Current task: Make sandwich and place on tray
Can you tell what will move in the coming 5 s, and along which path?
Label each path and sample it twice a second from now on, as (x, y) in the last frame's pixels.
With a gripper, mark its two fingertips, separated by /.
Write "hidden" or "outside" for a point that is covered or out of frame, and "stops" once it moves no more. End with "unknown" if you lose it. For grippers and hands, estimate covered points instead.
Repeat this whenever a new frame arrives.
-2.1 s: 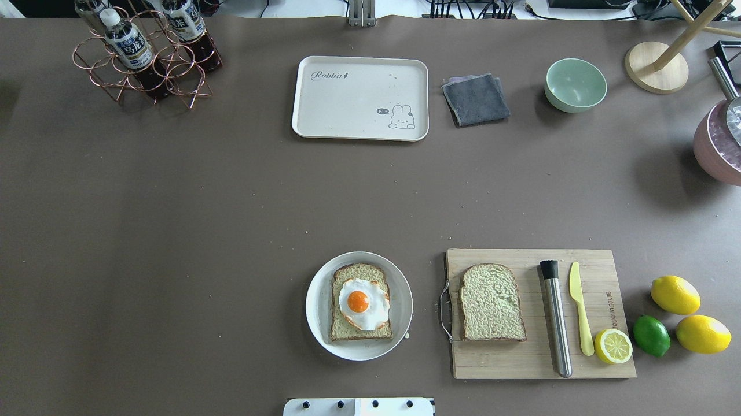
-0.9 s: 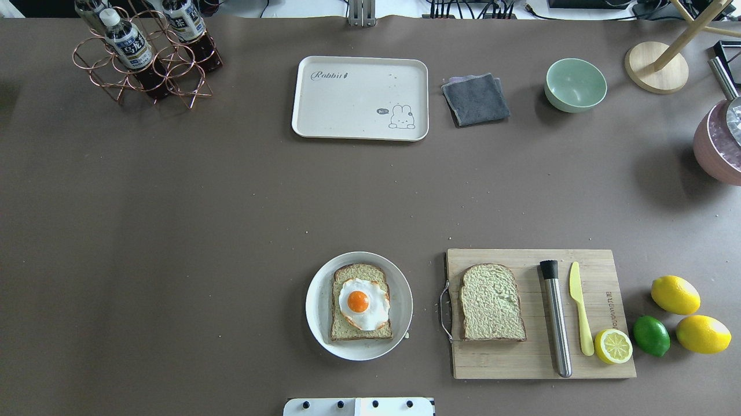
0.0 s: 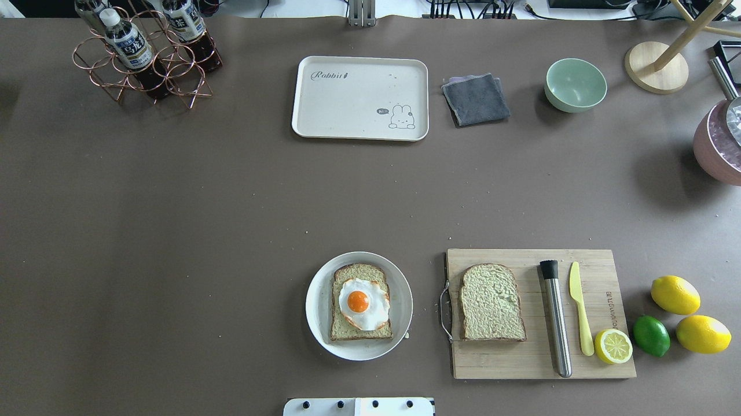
robot's left gripper: outside outside outside outside outside/(32, 115) (103, 138)/(143, 139) (190, 175)/(229, 170) (228, 200)/(268, 194) stops
robot's right gripper: outside outside outside outside (718, 132)/outside (626, 145)/(667, 145) (567, 194)/(609, 200) (535, 261)/(579, 267) (512, 306)/(546, 310) (508, 319)/(535, 321) (506, 321)/(528, 323)

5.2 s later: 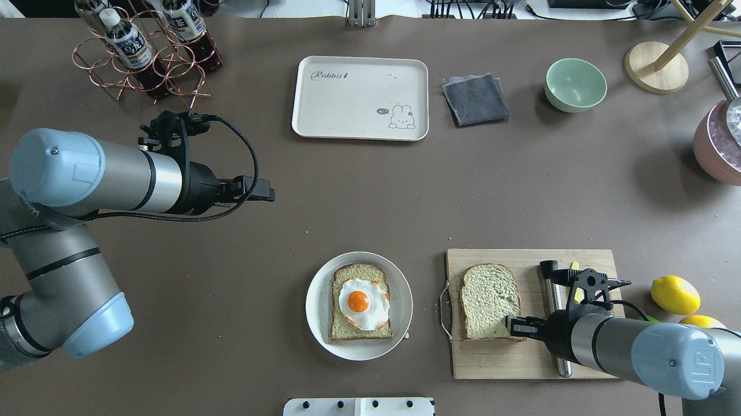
plain bread slice: (492, 303) (487, 300) (485, 282) (461, 279) (381, 300) (360, 303) (353, 300) (356, 298) (362, 297) stops
robot's left gripper: (232, 200)/(272, 195) (232, 200)/(272, 195) (232, 200)/(272, 195) (231, 201)/(271, 196) (232, 201)/(272, 196) (232, 202)/(272, 196) (233, 203)/(273, 198) (233, 203)/(274, 198) (234, 205)/(274, 200) (242, 218)/(282, 213) (258, 252)/(299, 247)
robot's right gripper: (511, 322)/(519, 322) (509, 320)/(514, 320) (510, 298)/(514, 299) (458, 301)/(460, 301) (394, 326)/(397, 326) (375, 328)/(377, 328) (378, 316)/(380, 316) (384, 316)/(387, 316) (386, 302)/(409, 303) (433, 233)/(478, 239) (522, 170)/(571, 167)

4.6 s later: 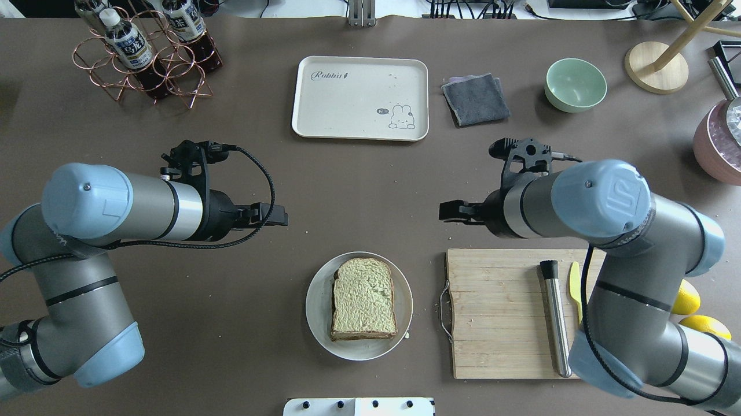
plain bread slice: (364, 297) (364, 297) (364, 297) (364, 297) (364, 297) (365, 295) (365, 256) (370, 180) (376, 122) (377, 100) (375, 93)
round white plate: (359, 306) (359, 306) (359, 306) (359, 306) (359, 306) (360, 303) (360, 263) (364, 188) (371, 130) (371, 108) (368, 101)
bread slice with fried egg: (361, 303) (361, 303) (361, 303) (361, 303) (361, 303) (362, 301) (362, 261) (366, 187) (373, 129) (373, 107) (371, 100)
robot's left gripper: (245, 224)/(285, 219) (263, 264)/(304, 259) (281, 309)/(319, 306) (293, 315)/(315, 314) (303, 311)/(322, 310) (311, 299)/(312, 299) (311, 248)/(312, 248) (318, 167)/(319, 167) (326, 97)/(327, 96) (321, 70)/(322, 70) (325, 74)/(337, 72)
robot's right gripper: (450, 217)/(496, 223) (543, 161)/(593, 156) (639, 144)/(690, 136) (665, 144)/(717, 133) (666, 145)/(718, 134) (667, 145)/(720, 135) (675, 153)/(727, 144) (680, 164)/(731, 157) (684, 165)/(735, 161) stops

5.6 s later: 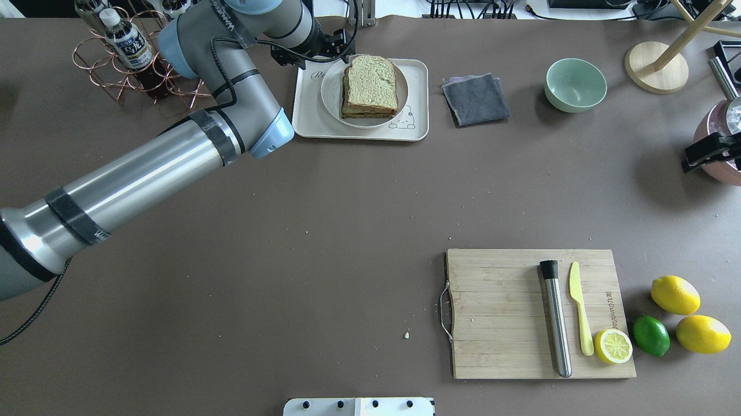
robot's left gripper: (281, 80)/(321, 74) (178, 109)/(222, 108) (4, 110)/(46, 122) outside outside outside outside outside outside stops
robot's right gripper: (689, 169)/(740, 166) (702, 175)/outside outside outside outside stops

